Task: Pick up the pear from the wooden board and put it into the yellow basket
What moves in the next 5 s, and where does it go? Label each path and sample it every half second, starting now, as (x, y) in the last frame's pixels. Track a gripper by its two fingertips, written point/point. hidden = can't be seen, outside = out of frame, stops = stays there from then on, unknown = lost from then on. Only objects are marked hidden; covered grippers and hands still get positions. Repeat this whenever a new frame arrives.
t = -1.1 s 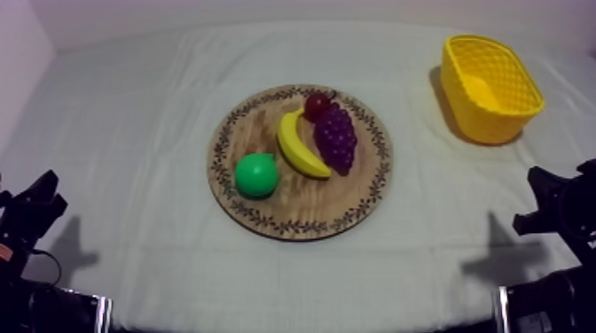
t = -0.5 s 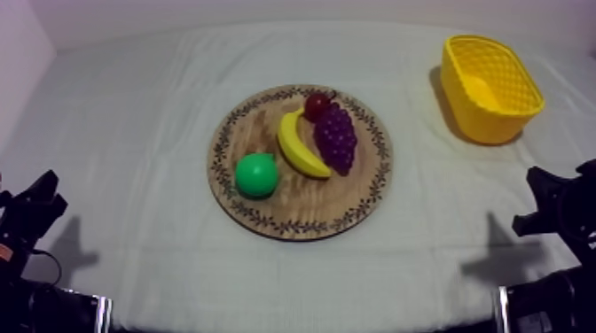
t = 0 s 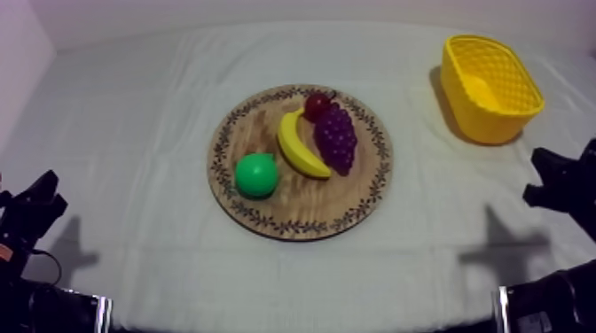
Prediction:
green pear: (256, 175) (256, 175) (256, 175) (256, 175) (256, 175) (256, 175) (256, 175) (256, 175) (272, 152) (311, 96) (351, 40)
robot's right gripper: (541, 153)/(542, 152) (526, 82)/(527, 82) (439, 25)/(440, 25) (358, 57)/(360, 57) (301, 83)/(348, 80) (254, 129)/(318, 115) (238, 153)/(298, 136) (234, 177)/(291, 156) (230, 186)/(286, 165) (237, 179)/(279, 163) (280, 78)/(324, 71)

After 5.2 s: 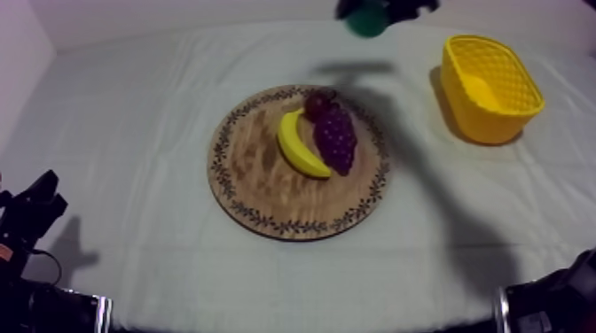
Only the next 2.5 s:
green pear: (367, 18) (457, 41) (493, 73) (495, 104) stops
robot's right gripper: (344, 18)/(385, 19) (464, 30)/(498, 40) (481, 55)/(520, 68) (514, 48)/(539, 55) (541, 137)/(542, 137) (545, 169)/(545, 169)

